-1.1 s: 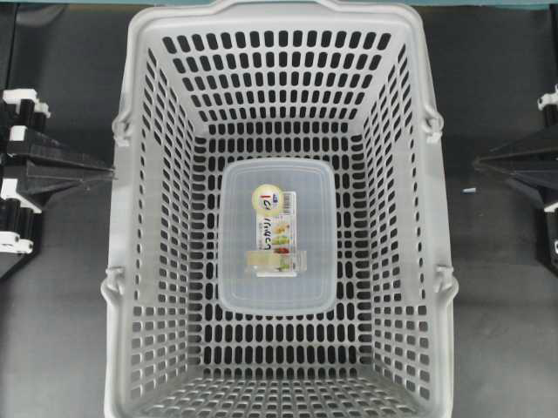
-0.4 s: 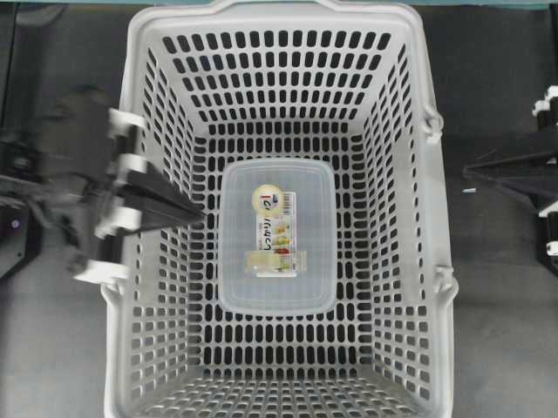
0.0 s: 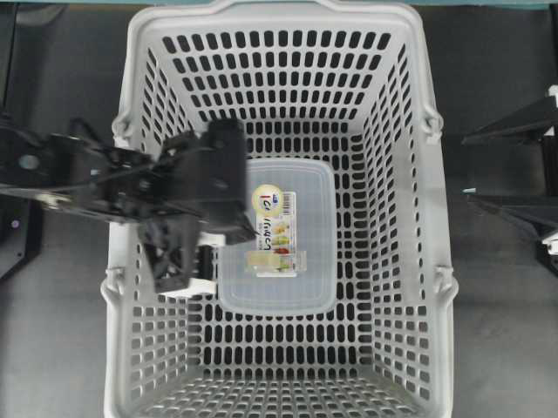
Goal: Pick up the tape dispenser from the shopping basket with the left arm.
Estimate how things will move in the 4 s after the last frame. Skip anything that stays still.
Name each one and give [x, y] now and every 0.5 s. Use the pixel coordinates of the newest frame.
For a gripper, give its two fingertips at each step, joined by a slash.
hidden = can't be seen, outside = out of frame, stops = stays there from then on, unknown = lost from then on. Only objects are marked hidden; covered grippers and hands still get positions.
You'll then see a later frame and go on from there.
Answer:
clear tape dispenser with yellowish tape: [276, 260] [276, 260] [276, 260] [281, 249] [277, 238] stops
left gripper: [256, 230]/[256, 237] [269, 201]/[268, 281] [271, 249]/[269, 270] [273, 237]/[269, 256] [267, 226]/[264, 245] stops

